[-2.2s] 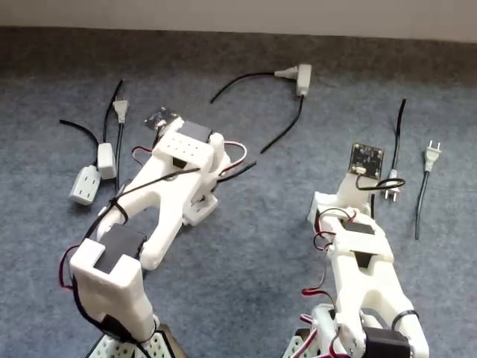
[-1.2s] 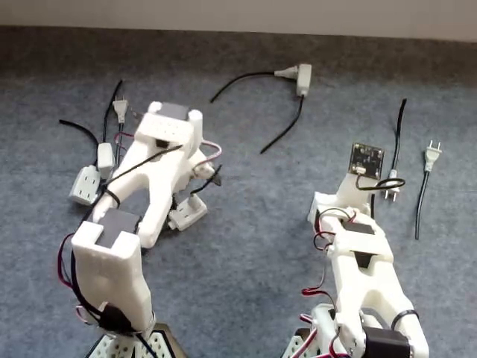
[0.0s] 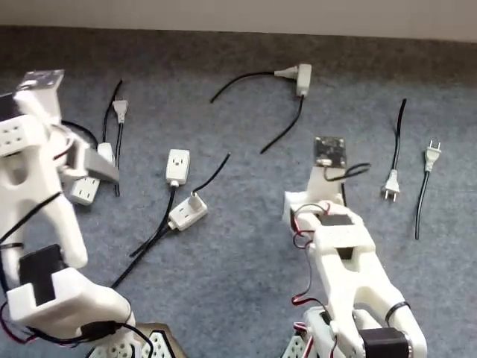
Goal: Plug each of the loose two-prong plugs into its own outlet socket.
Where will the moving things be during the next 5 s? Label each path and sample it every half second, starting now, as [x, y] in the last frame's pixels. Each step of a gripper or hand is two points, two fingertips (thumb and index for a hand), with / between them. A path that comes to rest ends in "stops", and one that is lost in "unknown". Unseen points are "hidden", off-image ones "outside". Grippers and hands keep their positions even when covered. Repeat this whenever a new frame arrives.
white three-outlet socket with black cord: [188, 213] [188, 213] [188, 213] [188, 213] [188, 213] hidden [180, 229] [185, 220] [207, 180] hidden hidden
left gripper: [58, 191]/[118, 183] [36, 230]/[101, 214] [29, 232]/[96, 208] [29, 236]/[97, 206] [31, 239]/[99, 207] [31, 239]/[99, 207] [31, 239]/[99, 207] [32, 240]/[100, 208] [34, 243]/[103, 213] stops
right gripper: [320, 209]/[306, 210] [250, 203]/[233, 214] [236, 207]/[216, 225] [220, 215]/[203, 240] [201, 218]/[190, 249] [186, 205]/[171, 235] [186, 215]/[178, 242] [188, 209]/[184, 232] [213, 173]/[209, 197] [277, 128]/[266, 146] [327, 91]/[310, 104]

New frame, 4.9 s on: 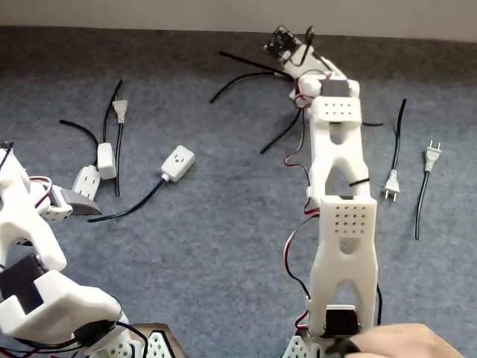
white outlet socket with black cord: [177, 164] [177, 164] [177, 164] [177, 164] [177, 164] [177, 164] [177, 164] [177, 163] [175, 160] [192, 188] [208, 217]
white socket joined with plug: [298, 78] [294, 67] [315, 69] stops
left gripper: [34, 245]/[102, 214] [33, 248]/[101, 216] [41, 244]/[110, 213] [82, 246]/[138, 218] [107, 247]/[155, 221] [112, 239]/[160, 217] [127, 199]/[175, 193] [143, 165]/[186, 173] [164, 157]/[184, 170] [181, 185]/[199, 200] [198, 214]/[214, 230]
right gripper: [328, 92]/[312, 106] [322, 86]/[306, 97] [373, 76]/[343, 81] outside outside outside outside [438, 176]/[400, 174] [431, 177]/[398, 177] [433, 163]/[398, 155] [434, 149]/[399, 132]
human hand: [344, 356]/[349, 340] [365, 356]/[345, 330] outside outside outside outside outside outside outside outside outside

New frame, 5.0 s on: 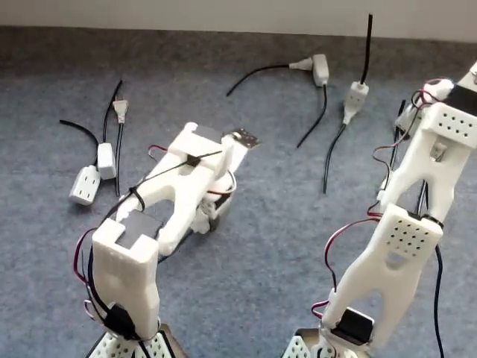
white outlet socket with black cord: [208, 217] [224, 211] [233, 208] [237, 212] [238, 213] [241, 217] [233, 213] [210, 193] [215, 196] [220, 199] [227, 204]
left gripper: [198, 214]/[214, 230] [215, 204]/[233, 217] [223, 196]/[242, 209] [225, 204]/[243, 217] [227, 210]/[244, 225] [232, 216]/[247, 233] [224, 208]/[240, 220] [202, 189]/[222, 195] [207, 195]/[227, 203] [211, 196]/[229, 205] [218, 203]/[237, 215]
right gripper: [434, 149]/[399, 132] [424, 150]/[387, 136] [420, 153]/[383, 144] [417, 151]/[379, 143] [416, 151]/[379, 142] [416, 151]/[379, 142] [416, 151]/[379, 142] [416, 151]/[379, 142] [415, 152]/[377, 145] [411, 156]/[374, 152] [410, 158]/[373, 155]

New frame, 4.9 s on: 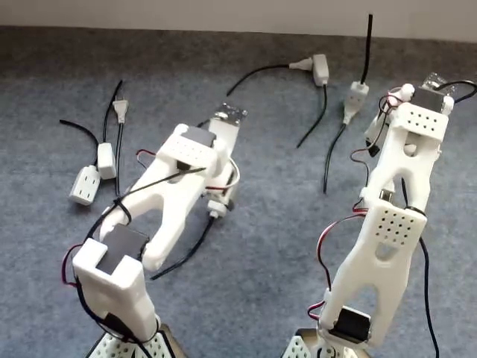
white outlet socket with black cord: [221, 200] [248, 219] [248, 218] [248, 216] [257, 222] [264, 230] [262, 230] [262, 234] [262, 234] [260, 229] [251, 211]
left gripper: [212, 198]/[232, 210] [241, 219]/[258, 236] [242, 218]/[259, 233] [237, 204]/[247, 210] [250, 213]/[258, 219] [257, 222]/[265, 228] [241, 211]/[249, 217] [231, 211]/[240, 217] [257, 235]/[266, 242] [252, 228]/[263, 240] [241, 215]/[253, 226]

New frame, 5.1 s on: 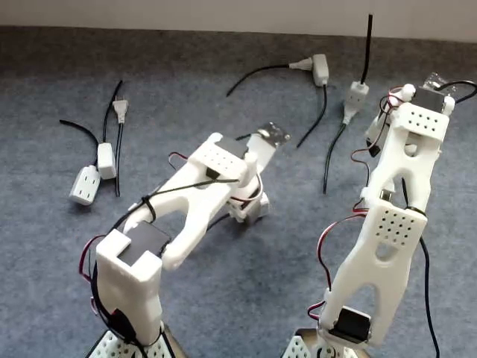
white outlet socket with black cord: [249, 207] [243, 190] stops
white two-prong plug with black cord: [121, 110] hidden hidden hidden hidden hidden hidden hidden hidden [133, 129] hidden
white three-outlet socket with black cord: [85, 185] [85, 185] [85, 185] [85, 185] [85, 185] hidden [83, 185] [78, 185] [74, 185] stops
left gripper: [238, 212]/[250, 224] [207, 177]/[233, 186] [164, 147]/[214, 157] [116, 125]/[166, 125] [95, 118]/[141, 113] [104, 125]/[147, 125] [123, 136]/[148, 143] [116, 136]/[143, 147] [109, 136]/[138, 150] [111, 134]/[146, 147] [119, 131]/[160, 142]
right gripper: [410, 158]/[373, 155] [410, 158]/[373, 155] [410, 158]/[373, 155] [410, 158]/[373, 155] [410, 158]/[373, 155] [410, 158]/[373, 155] [410, 158]/[373, 155] [406, 162]/[369, 159] [402, 166]/[365, 164] stops

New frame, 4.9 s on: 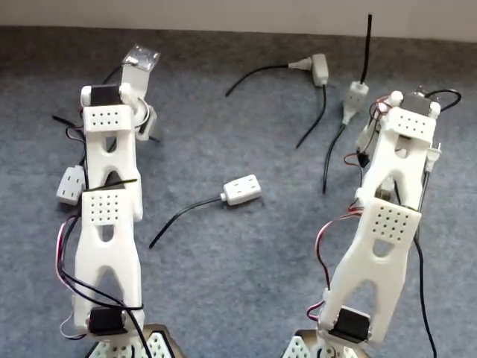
white two-prong plug with black cord: hidden hidden hidden hidden hidden [244, 81] [252, 96] [273, 134] [287, 158] [293, 169] [298, 178]
left gripper: [119, 131]/[160, 142] [118, 131]/[158, 142] [117, 134]/[150, 142] [135, 133]/[148, 138] [178, 111]/[191, 116] [221, 89]/[234, 93] [245, 96]/[260, 101] [265, 135]/[281, 141] [279, 157]/[297, 163] [285, 166]/[305, 171] [290, 174]/[309, 180]
right gripper: [399, 169]/[362, 166] [399, 169]/[362, 166] [399, 169]/[362, 166] [399, 168]/[362, 166] [397, 167]/[360, 165] [395, 166]/[358, 164] [394, 166]/[357, 163] [394, 166]/[357, 163] [396, 162]/[359, 159] [394, 142]/[355, 137] [389, 114]/[345, 106]

